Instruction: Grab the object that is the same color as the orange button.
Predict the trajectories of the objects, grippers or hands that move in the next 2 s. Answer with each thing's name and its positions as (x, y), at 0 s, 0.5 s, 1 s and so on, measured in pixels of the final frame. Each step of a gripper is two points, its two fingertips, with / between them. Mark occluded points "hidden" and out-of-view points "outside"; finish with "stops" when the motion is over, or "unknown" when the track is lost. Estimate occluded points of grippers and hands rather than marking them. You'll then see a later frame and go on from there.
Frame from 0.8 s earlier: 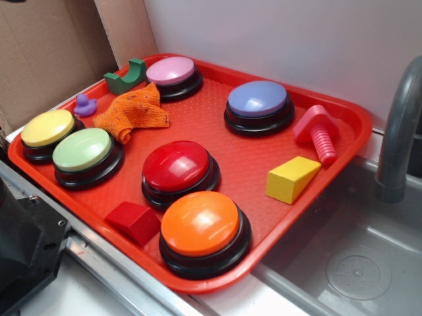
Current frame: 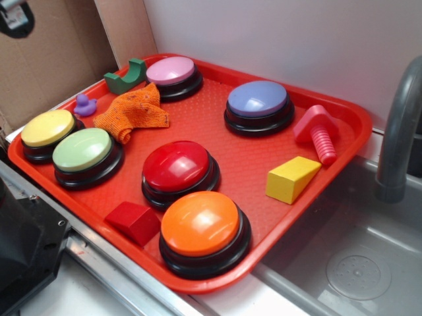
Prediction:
robot's right gripper: (4, 20)/(29, 31) (31, 54)/(62, 66) (77, 94)/(111, 105) (109, 116)/(141, 128) (117, 125)/(139, 134)

